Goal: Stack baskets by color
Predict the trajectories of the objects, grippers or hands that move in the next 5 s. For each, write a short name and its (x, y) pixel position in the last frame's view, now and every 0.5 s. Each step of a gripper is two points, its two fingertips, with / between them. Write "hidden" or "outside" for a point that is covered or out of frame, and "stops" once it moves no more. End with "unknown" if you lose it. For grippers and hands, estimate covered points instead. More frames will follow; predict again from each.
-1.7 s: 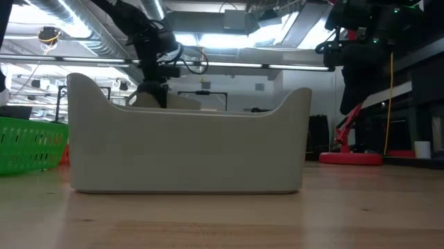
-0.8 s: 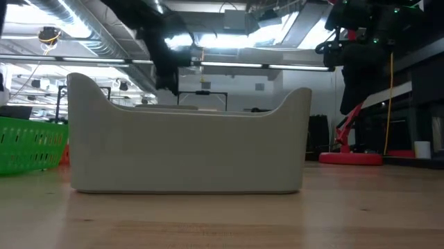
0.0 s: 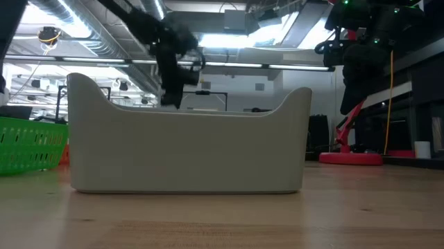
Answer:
grey plastic bin: (188, 143) (188, 143) (188, 143) (189, 143) (179, 101) (168, 81) (166, 87) (161, 103) (162, 109) (163, 114) (163, 116)
robot's left gripper: (179, 103)/(179, 105) (186, 60)/(186, 58) (194, 99)/(194, 95) (191, 130)/(191, 129) (189, 110)/(189, 110) (169, 59)/(169, 59) (172, 86)/(172, 86) (168, 100)/(168, 100) (170, 105)/(170, 105) (172, 105)/(171, 105) (172, 84)/(171, 86)

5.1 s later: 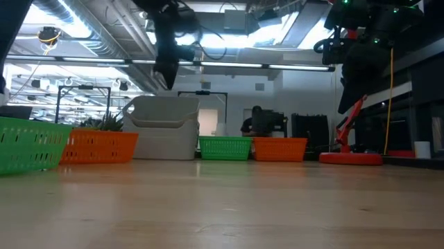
grey plastic bin: (163, 116) (160, 117) (161, 125) (162, 129) stops
orange plastic basket: (95, 146) (95, 146) (95, 146) (95, 146) (95, 146) (95, 146) (95, 146) (111, 146) (186, 148) (214, 149) (214, 149)
green plastic basket: (22, 145) (22, 145) (22, 145) (22, 145) (22, 145) (22, 145) (22, 145) (22, 145) (22, 145) (22, 145) (32, 146)
robot's left gripper: (173, 86)/(172, 88) (173, 106)/(173, 108) (171, 115)/(171, 116) (183, 97)/(182, 98) (165, 127)/(165, 127) (163, 130)/(163, 130) (157, 116)/(157, 116) (112, 128)/(112, 128) (233, 94)/(233, 94) (80, 69)/(80, 69) (13, 149)/(13, 149)

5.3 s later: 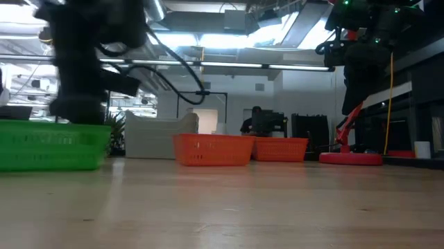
orange plastic basket: (214, 149) (239, 150) (240, 150) (240, 150) (240, 150) (240, 150) (240, 150) (240, 150) (240, 150) (240, 150) (260, 114)
green plastic basket: (47, 146) (153, 148) stops
robot's left gripper: (99, 151)/(99, 151) (200, 117)/(200, 117) (185, 109)/(185, 109) (134, 100)/(134, 100) (131, 86)/(131, 86) (120, 96)/(120, 96) stops
robot's right gripper: (345, 112)/(345, 114) (345, 112)/(346, 114) (343, 111)/(343, 113) (302, 90)/(303, 93) (302, 96)/(303, 100) (281, 72)/(282, 76) (285, 99)/(285, 101) (272, 97)/(272, 100) (258, 128)/(255, 128) (249, 154)/(247, 152) (270, 130)/(270, 130)

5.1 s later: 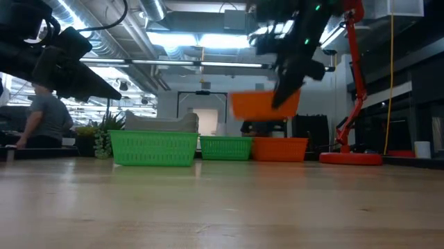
orange plastic basket: (265, 105) (278, 99) (276, 124) (278, 133) (280, 144) stops
green plastic basket: (154, 148) (154, 148) (154, 148) (154, 148) (154, 148) (154, 148) (154, 148) (154, 148) (165, 146) (205, 110) (230, 93)
robot's right gripper: (274, 110)/(274, 110) (285, 102)/(285, 102) (284, 127)/(284, 127) (285, 128)/(284, 127) (287, 129)/(285, 127) (249, 99)/(245, 102) (184, 101)/(184, 101) (155, 126)/(157, 126) (165, 151)/(166, 148) (224, 108)/(224, 108) (239, 95)/(239, 95)

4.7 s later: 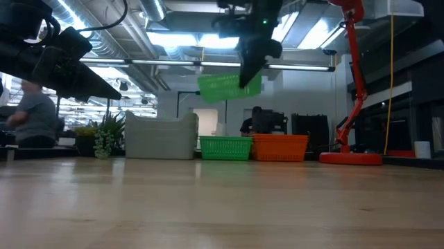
green plastic basket: (230, 87) (232, 103) (233, 116) (230, 119) (227, 133) (225, 142) stops
robot's right gripper: (242, 88)/(242, 88) (249, 112)/(249, 112) (240, 122)/(240, 122) (234, 123)/(234, 123) (234, 125)/(234, 125) (234, 125)/(234, 124) (260, 84)/(260, 86) (315, 84)/(314, 88) (344, 75)/(341, 80) (356, 54)/(351, 58) (354, 58)/(350, 61)

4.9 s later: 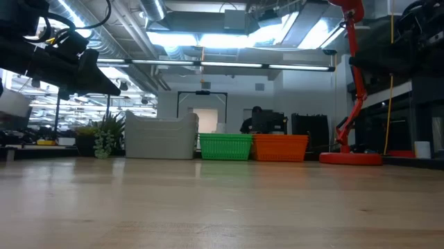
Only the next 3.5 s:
robot's left gripper: (120, 89)/(120, 89) (120, 89)/(120, 89) (121, 68)/(121, 68) (106, 61)/(106, 61) stops

